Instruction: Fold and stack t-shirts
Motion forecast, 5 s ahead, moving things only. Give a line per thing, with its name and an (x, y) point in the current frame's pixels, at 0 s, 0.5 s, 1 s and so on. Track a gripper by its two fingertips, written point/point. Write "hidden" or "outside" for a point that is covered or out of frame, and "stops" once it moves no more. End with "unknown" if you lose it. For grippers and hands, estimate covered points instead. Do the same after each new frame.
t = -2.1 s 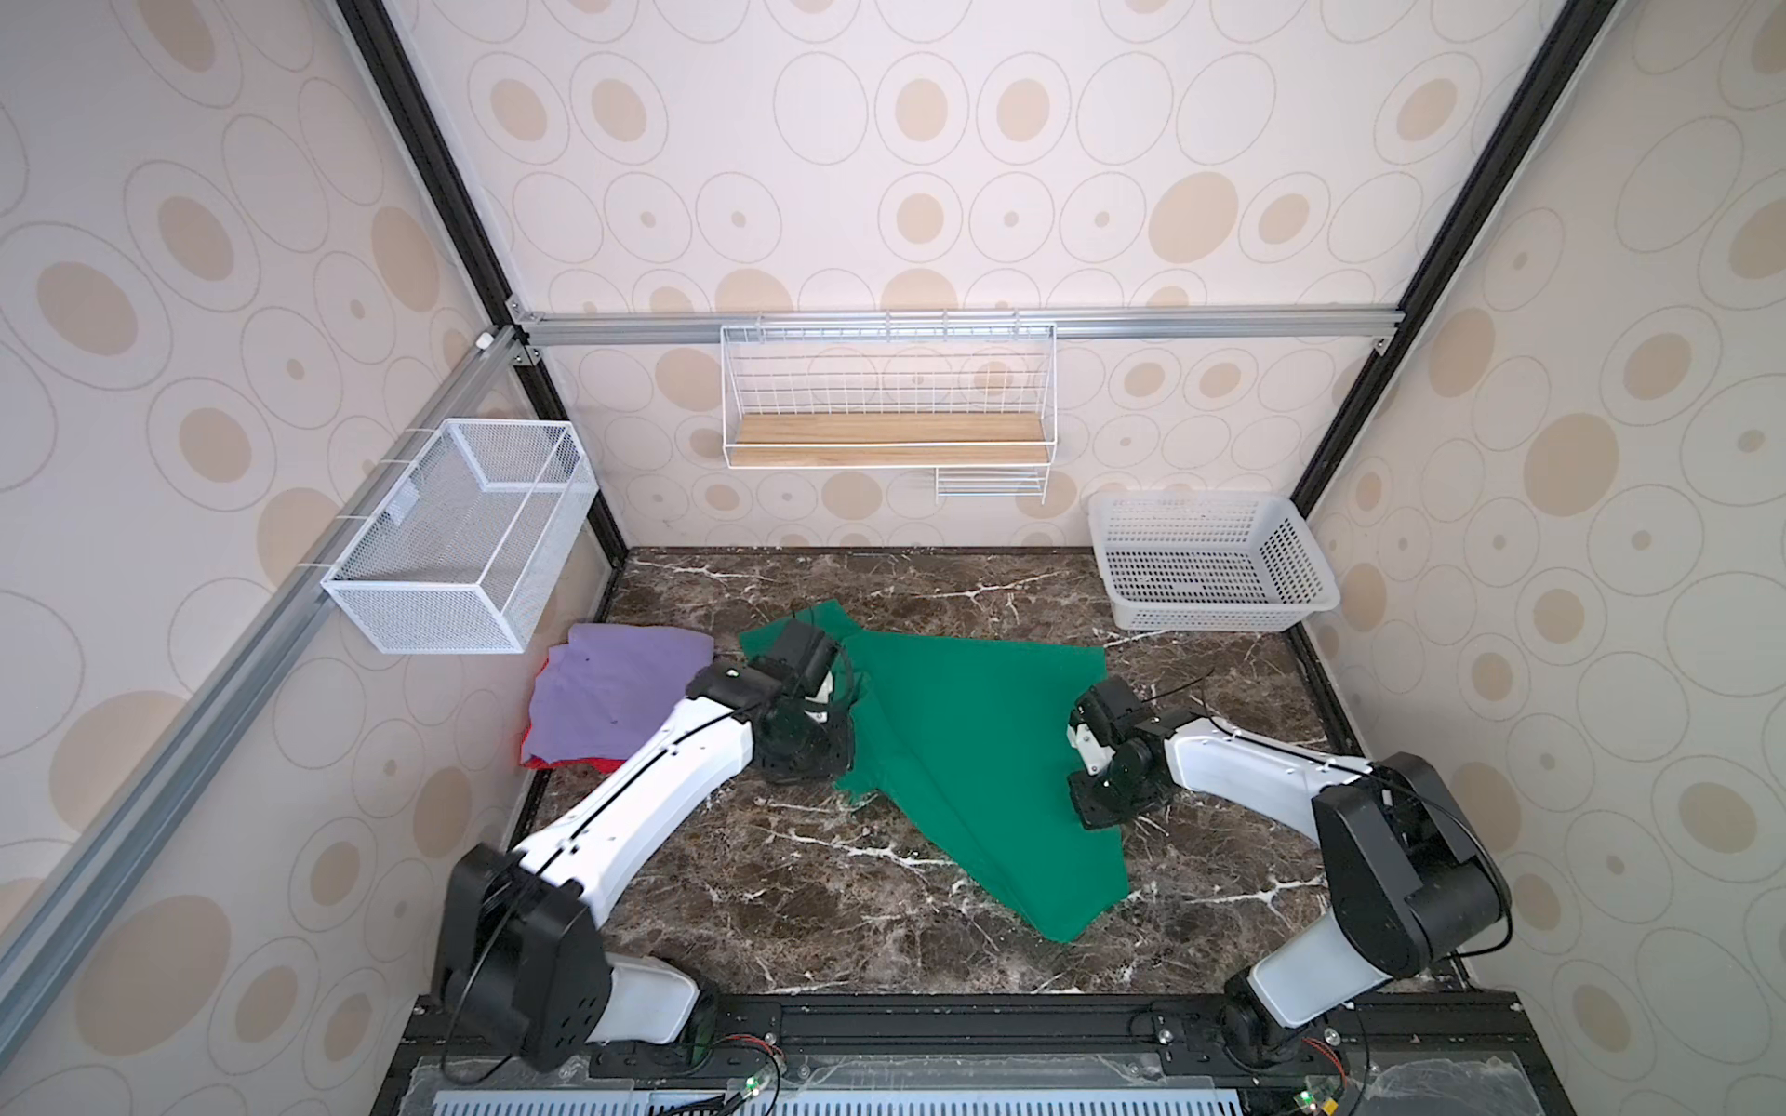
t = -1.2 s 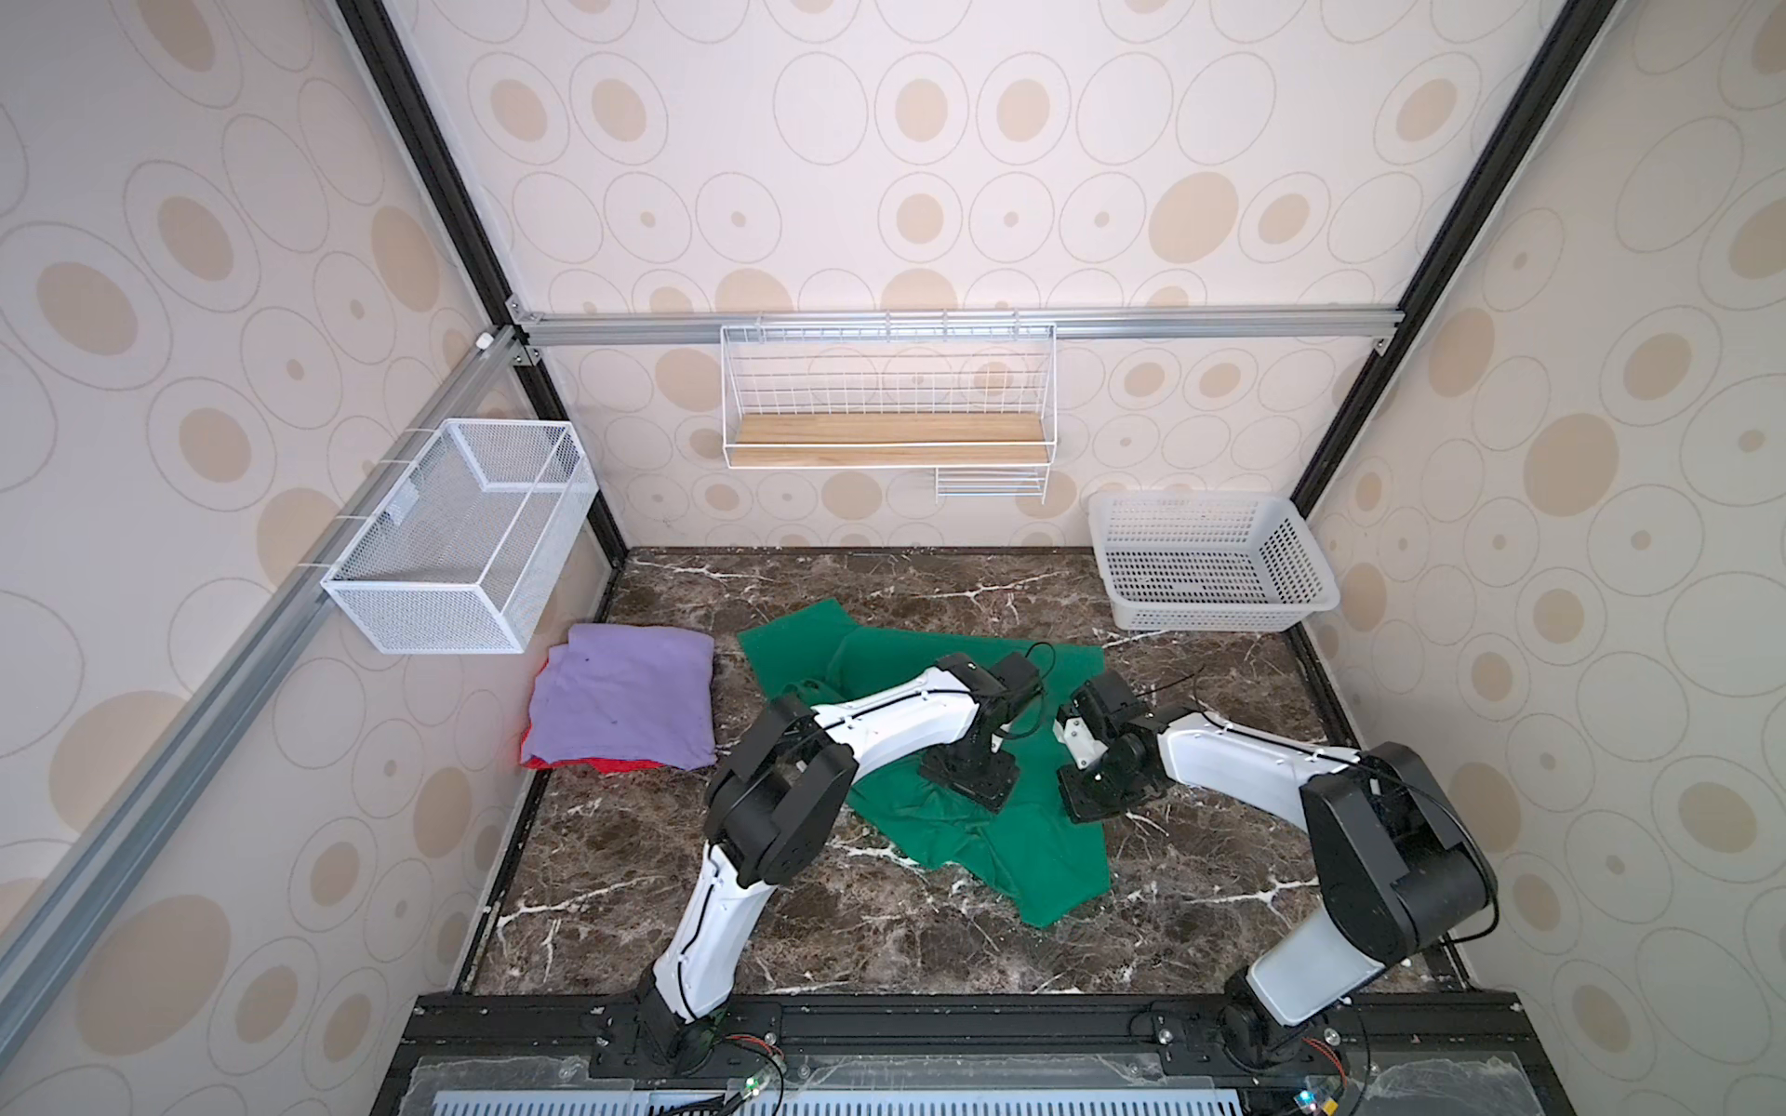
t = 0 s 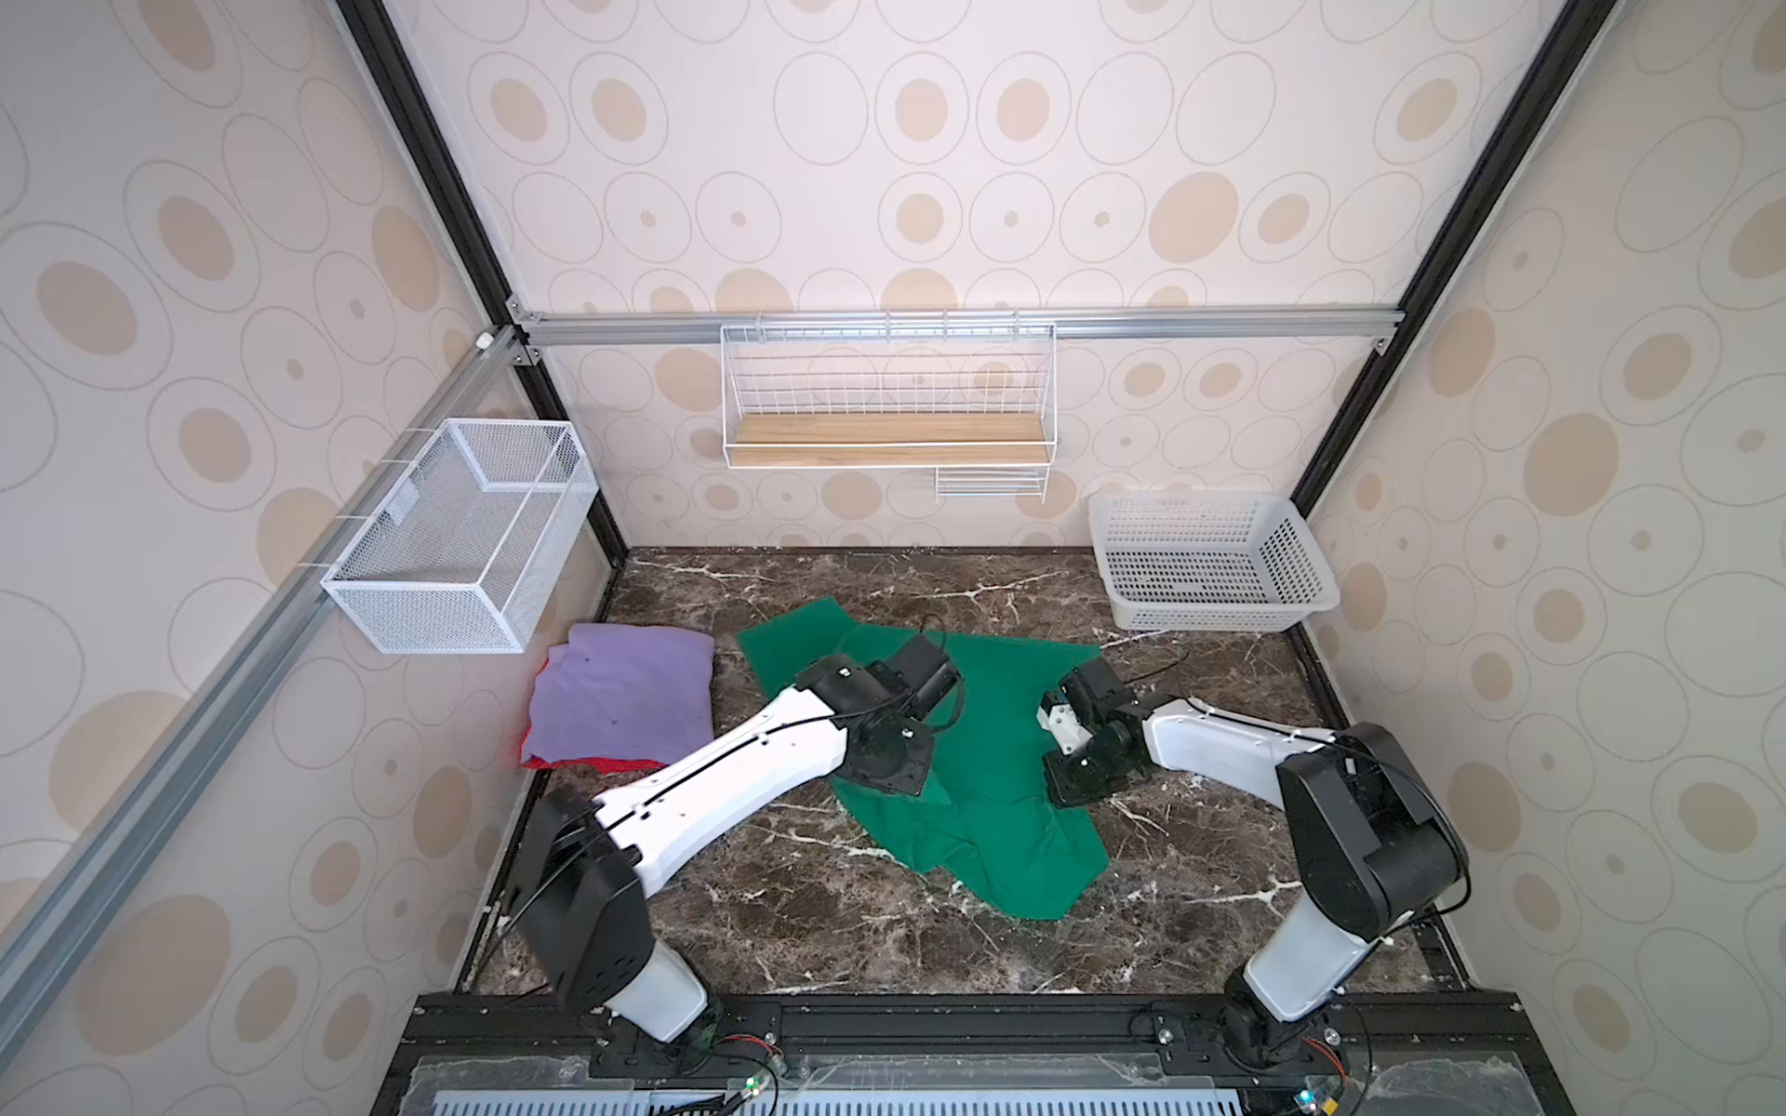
green t-shirt: (952, 748) (927, 773) (895, 816) (893, 823) (907, 821) (924, 817) (929, 779) (932, 762) (927, 765) stops
left gripper: (899, 787)/(907, 781) (798, 891)/(807, 885) (756, 928)/(776, 924) (776, 802)/(813, 799) (790, 745)/(815, 741) (804, 703)/(815, 700) (802, 673)/(813, 670) (776, 681)/(807, 675) (765, 704)/(789, 699) (753, 727)/(771, 724) (742, 751)/(754, 748)
right gripper: (1063, 801)/(1072, 804) (1065, 804)/(1073, 806) (1062, 792)/(1076, 799) (1025, 740)/(1052, 752) (1042, 722)/(1063, 728) (1083, 714)/(1094, 714) (1088, 701)/(1100, 701) (1088, 700)/(1113, 703) (1080, 716)/(1100, 719) (1072, 732)/(1087, 735) (1063, 748)/(1074, 751)

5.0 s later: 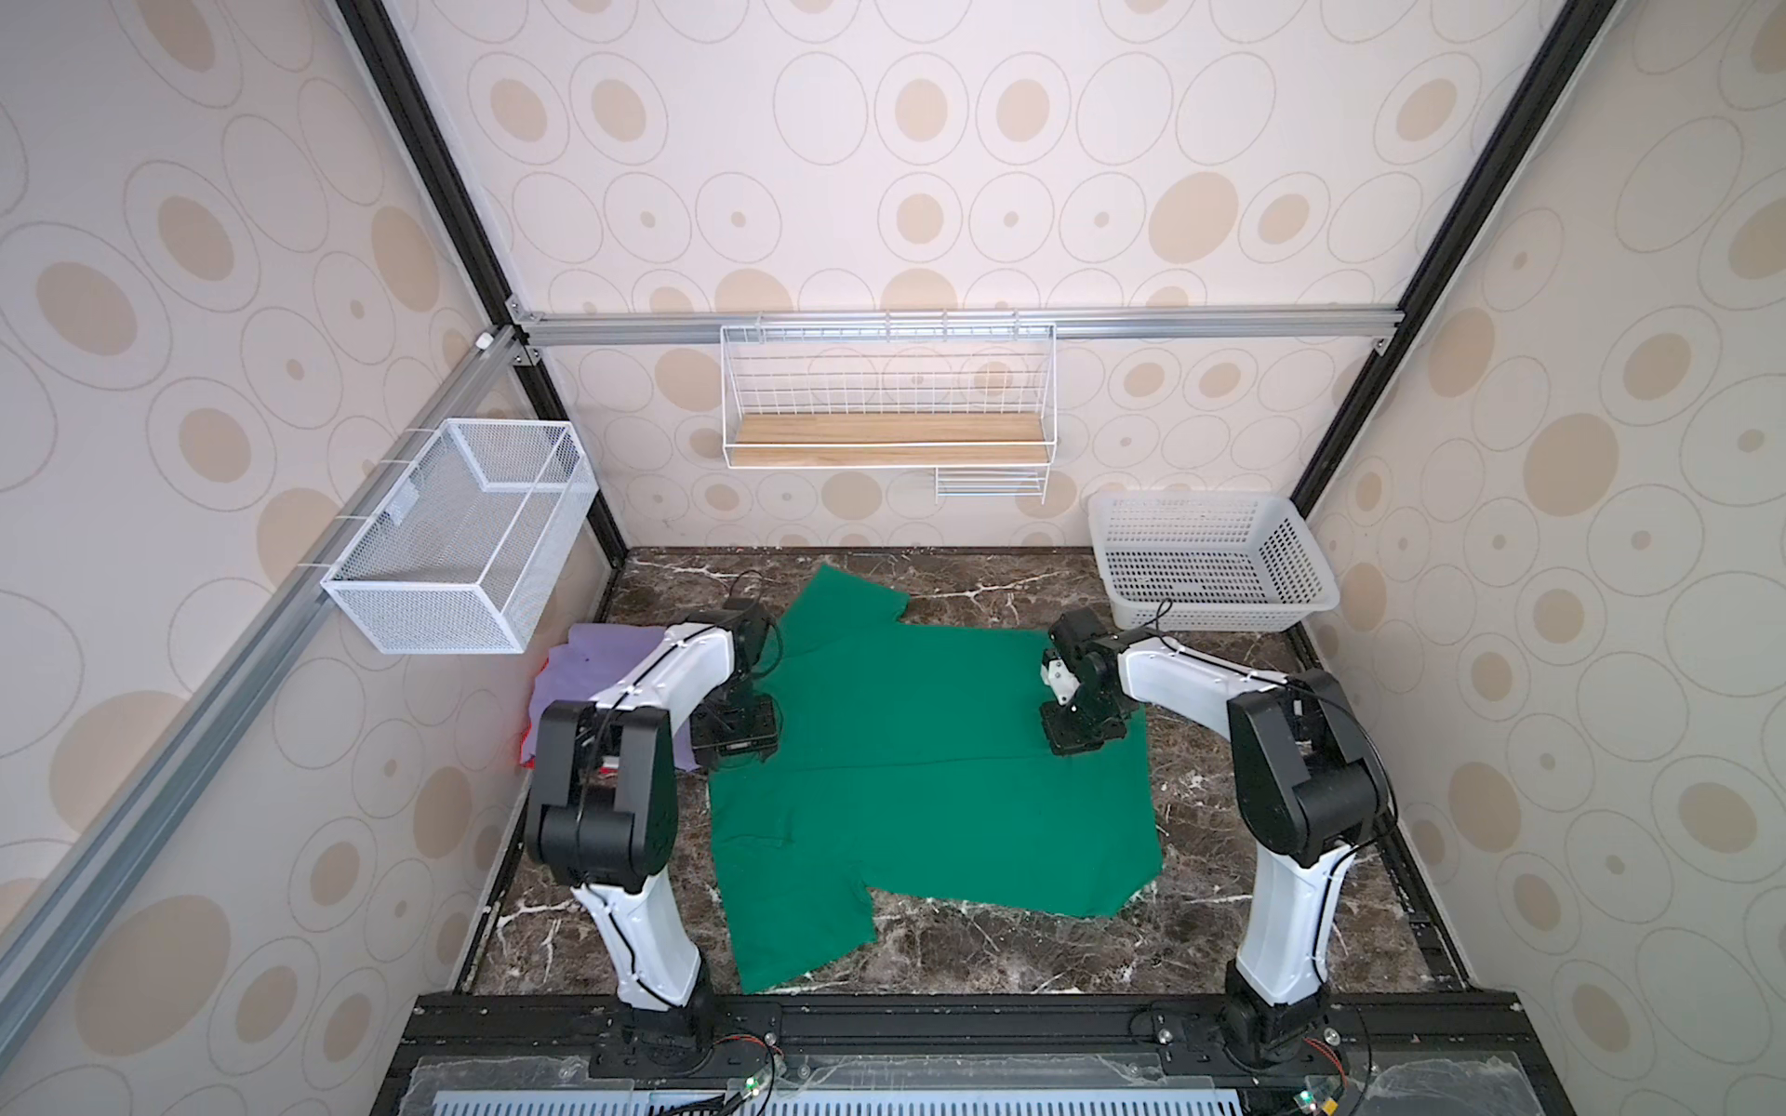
green t-shirt: (915, 773) (915, 773) (915, 773) (915, 772) (915, 770) (919, 742) (923, 728) stops
left gripper: (742, 751)/(754, 748) (747, 832)/(766, 819) (752, 913)/(779, 890) (756, 938)/(775, 920) (759, 949)/(767, 940) (773, 879)/(781, 870) (792, 807)/(800, 799) (804, 752)/(811, 743) (814, 731)/(819, 723) stops
right gripper: (1063, 748)/(1074, 751) (1096, 798)/(1112, 810) (1129, 849)/(1150, 870) (1130, 874)/(1146, 892) (1122, 893)/(1130, 904) (1126, 827)/(1132, 836) (1124, 797)/(1130, 806) (1127, 780)/(1132, 788) (1125, 785)/(1132, 794) (1119, 798)/(1130, 809) (1118, 803)/(1132, 817)

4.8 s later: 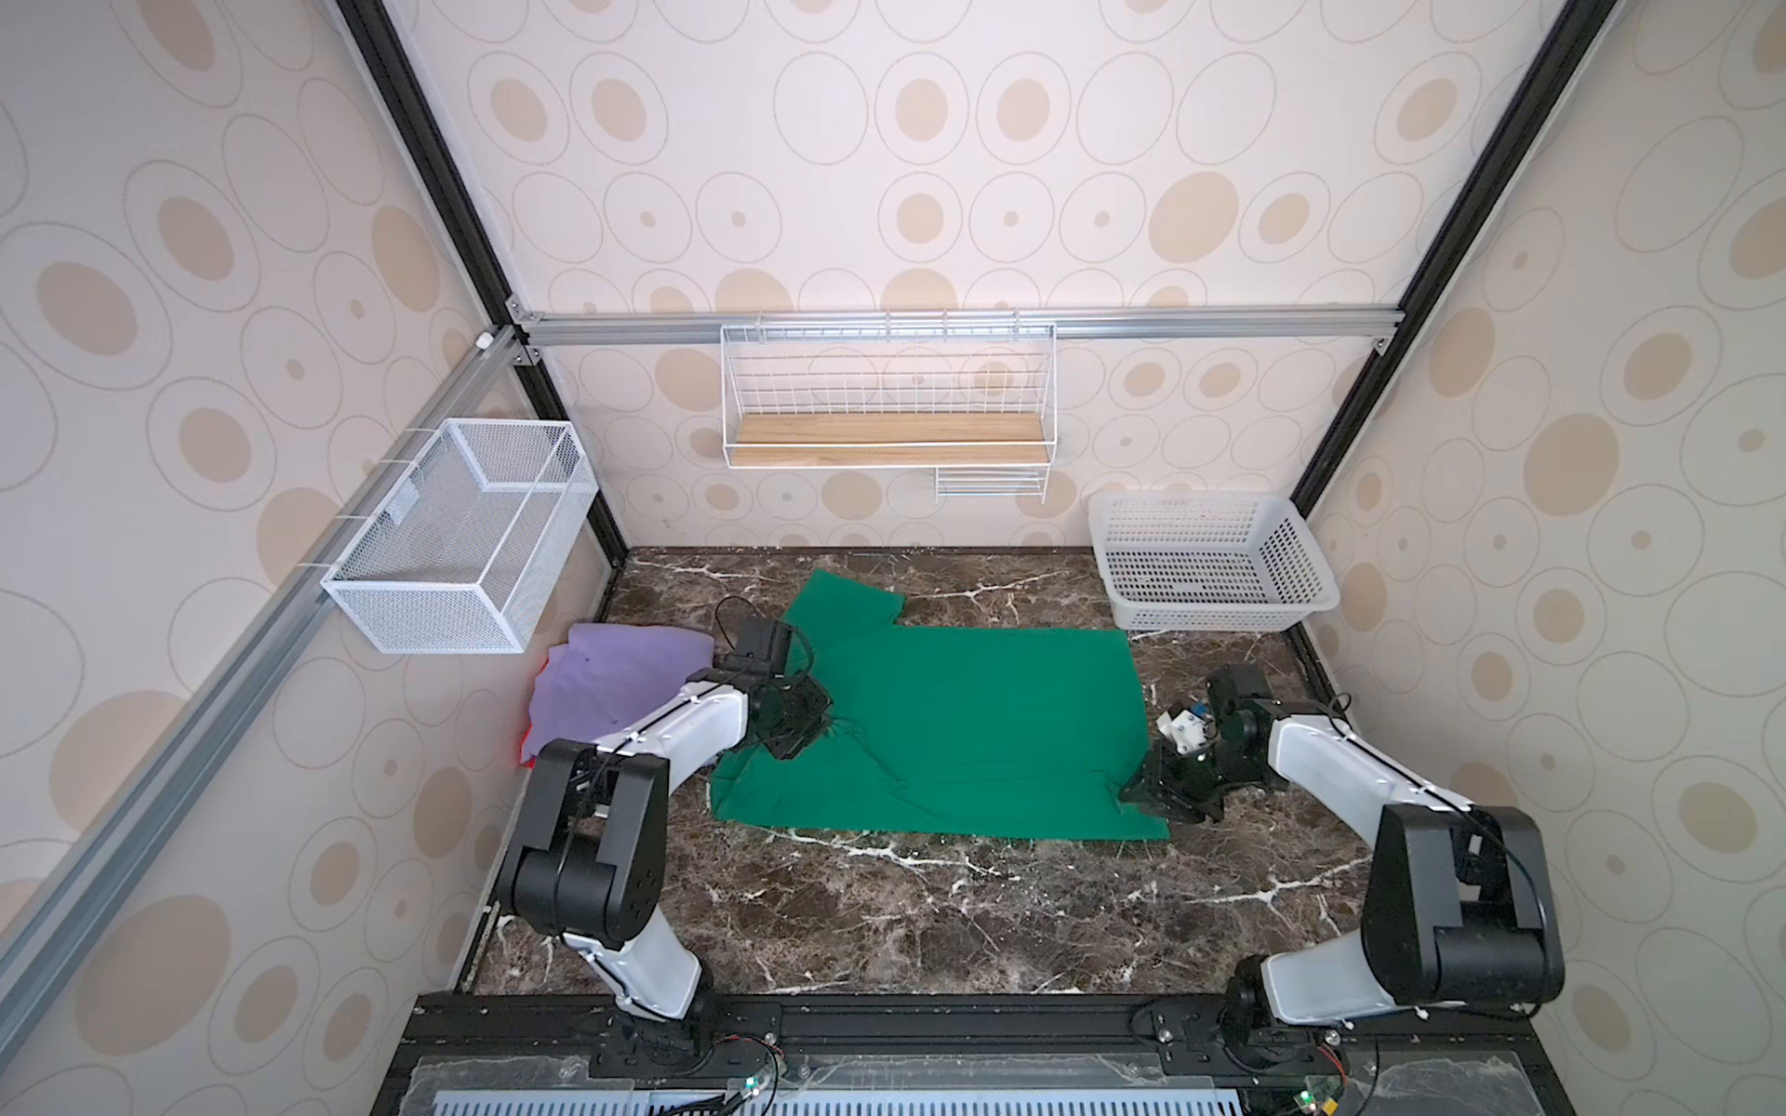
left gripper: (820, 728)/(826, 720) (820, 728)/(826, 720) (820, 724)/(826, 716) (820, 723)/(826, 714) (821, 719)/(827, 711) (825, 703)/(831, 695) (824, 678)/(829, 670) (818, 670)/(823, 661) (813, 670)/(819, 661) (808, 685)/(824, 663) (815, 714)/(839, 691)
right gripper: (1119, 795)/(1133, 809) (1116, 815)/(1130, 829) (1116, 800)/(1124, 810) (1120, 782)/(1125, 791) (1125, 760)/(1131, 769) (1143, 741)/(1149, 749) (1138, 743)/(1144, 752) (1144, 737)/(1150, 745) (1142, 741)/(1147, 750) (1144, 731)/(1156, 748) (1084, 721)/(1104, 737)

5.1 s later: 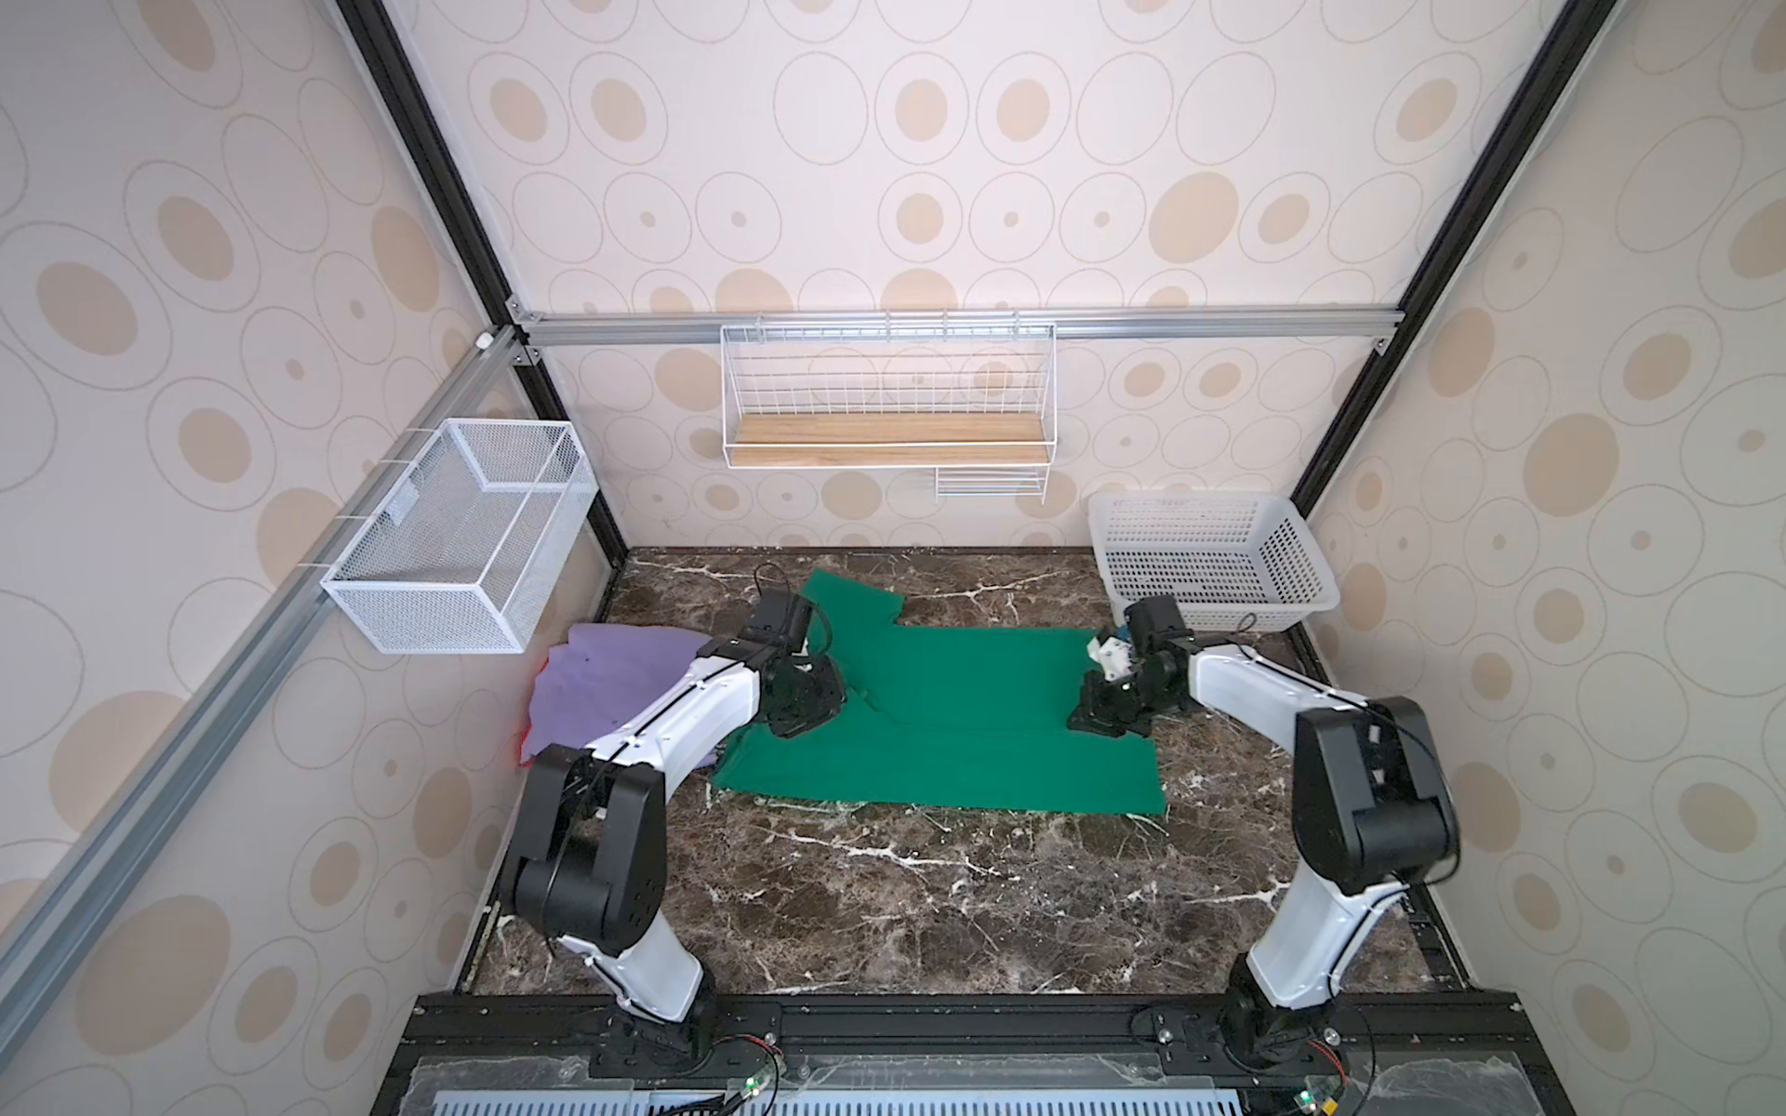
green t-shirt: (932, 709) (940, 725) (966, 776) (966, 815) stops
left gripper: (818, 720)/(843, 697) (821, 769)/(832, 763) (857, 840)/(868, 834) (815, 896)/(826, 893) (810, 754)/(844, 743) (797, 687)/(827, 673) (803, 678)/(824, 667) (811, 669)/(821, 662) (811, 657)/(819, 651) (806, 645)/(815, 639) (791, 687)/(800, 682)
right gripper: (1069, 720)/(1091, 734) (1065, 758)/(1076, 761) (1094, 815)/(1105, 817) (1127, 840)/(1139, 843) (1144, 739)/(1169, 752) (1150, 696)/(1169, 711) (1146, 691)/(1160, 705) (1140, 694)/(1149, 703) (1142, 694)/(1148, 701) (1160, 701)/(1165, 710) (1192, 762)/(1197, 770)

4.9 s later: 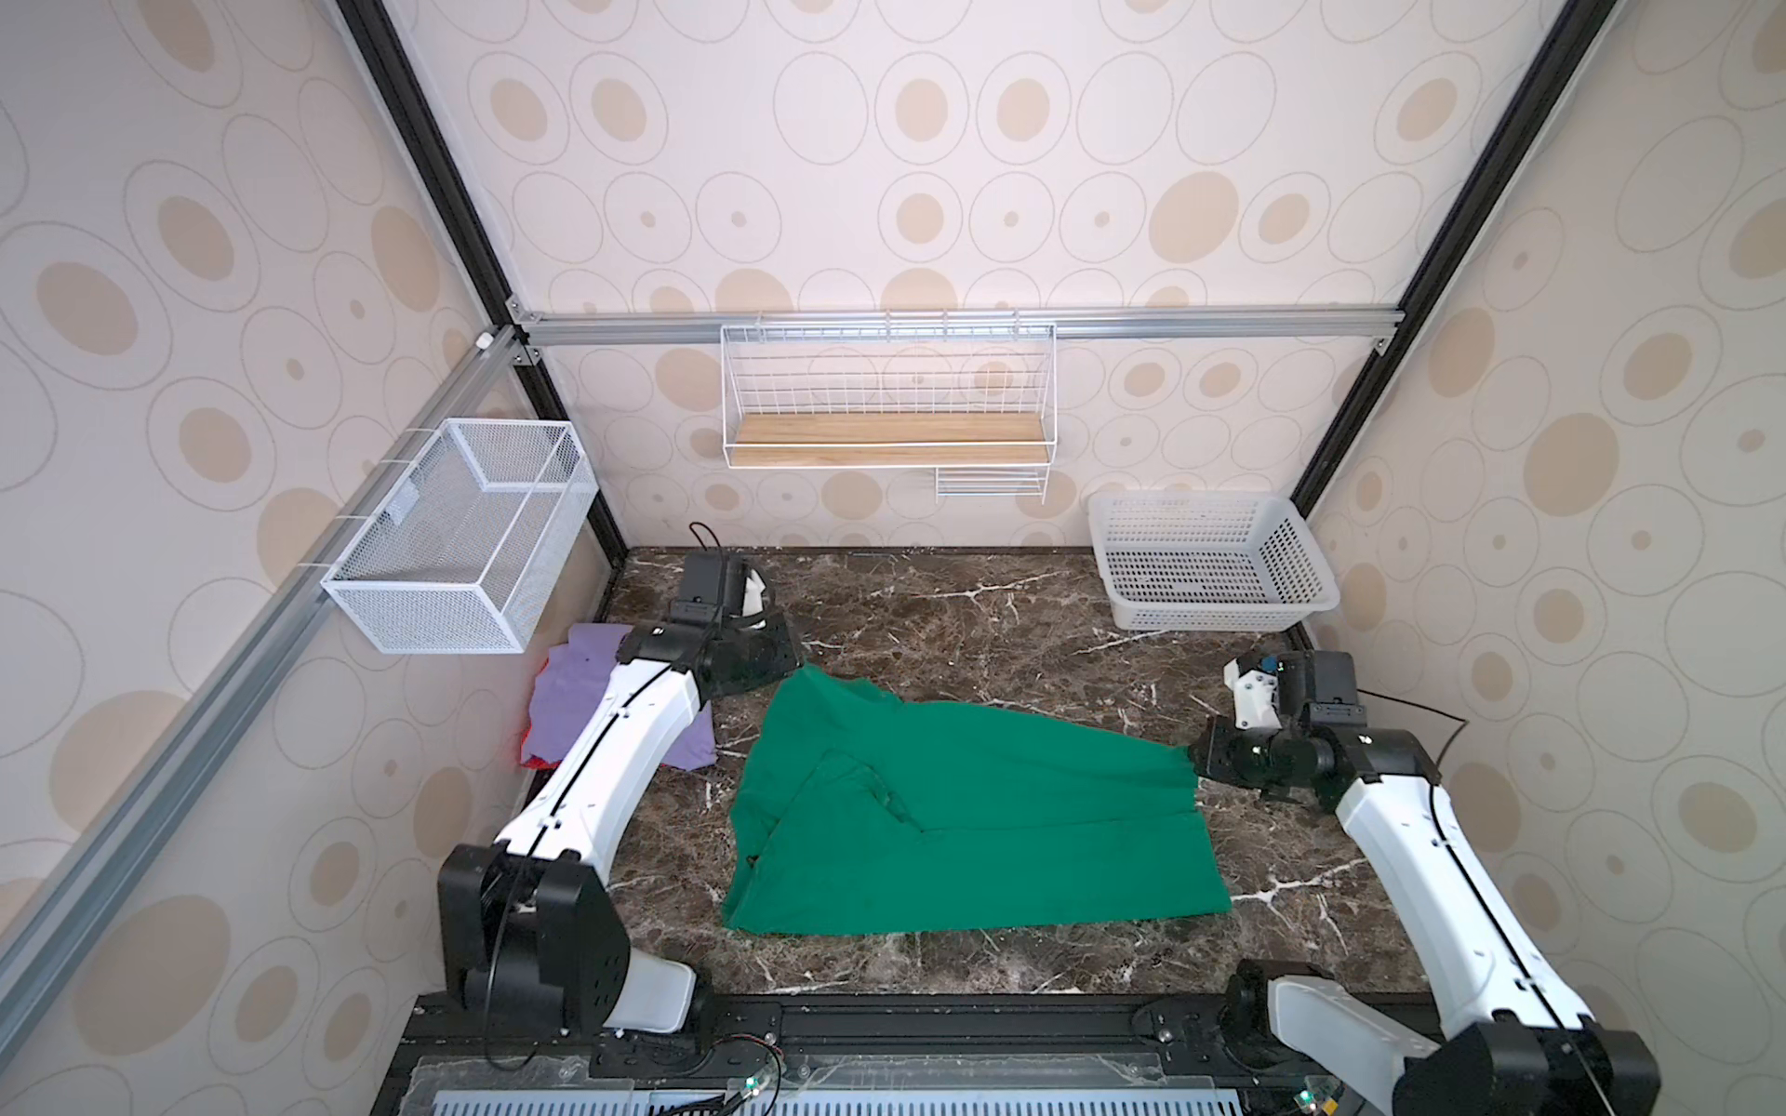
green t-shirt: (957, 815) (957, 848) (971, 862) (968, 862) (968, 862) (968, 862) (968, 862) (968, 862) (968, 862) (968, 862) (966, 882)
left gripper: (795, 670)/(804, 664) (776, 759)/(784, 753) (770, 817)/(779, 809) (773, 854)/(792, 829) (815, 815)/(848, 798) (849, 809)/(882, 795) (841, 815)/(870, 810) (850, 815)/(869, 811) (855, 816)/(866, 814) (847, 842)/(858, 839) (843, 935)/(854, 932)
right gripper: (1189, 751)/(1194, 759) (1203, 806)/(1208, 815) (1217, 857)/(1222, 865) (1197, 851)/(1214, 879) (1161, 817)/(1180, 843) (1151, 815)/(1170, 840) (1149, 817)/(1166, 839) (1146, 822)/(1159, 836) (1144, 826)/(1153, 834) stops

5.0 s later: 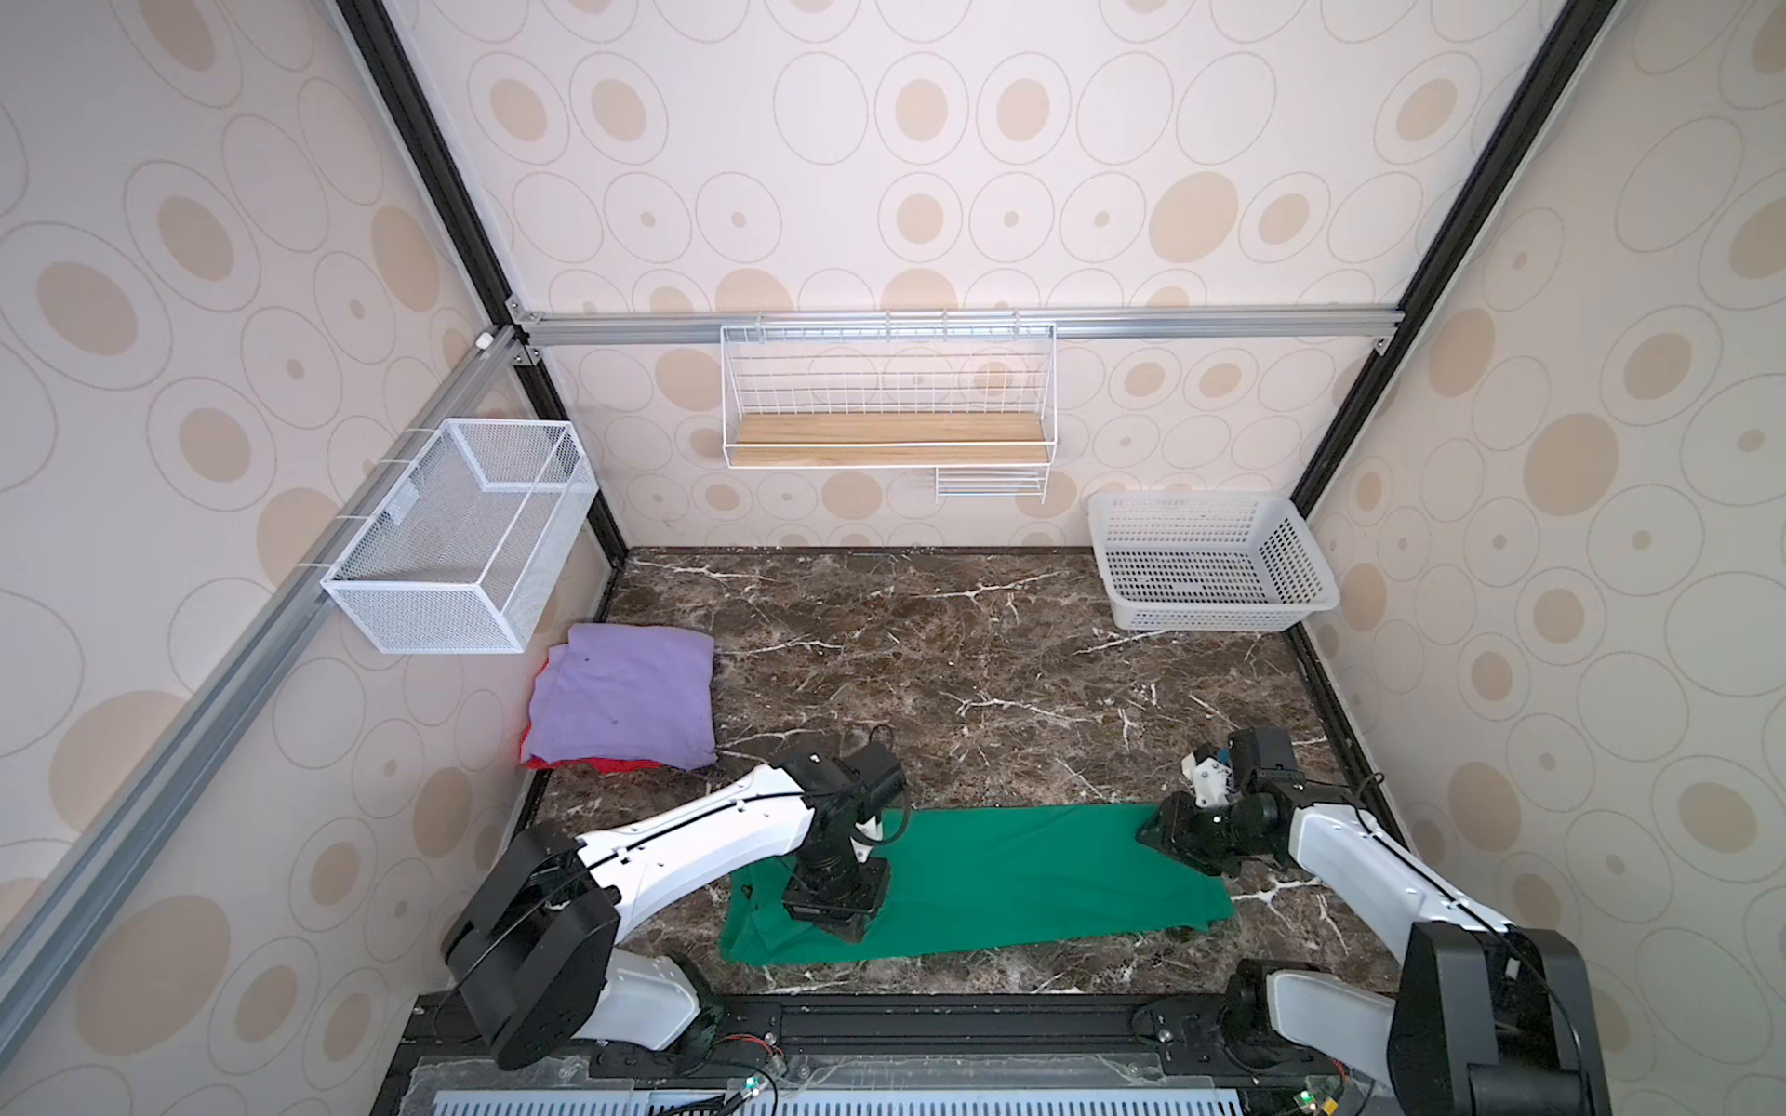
left gripper: (843, 935)/(854, 932) (834, 904)/(874, 907) (790, 921)/(829, 923) (799, 918)/(815, 919) (772, 904)/(796, 897) (749, 898)/(781, 886) (744, 910)/(773, 897) (739, 904)/(751, 897) (718, 886)/(739, 878) (726, 883)/(764, 868) (762, 890)/(795, 873)

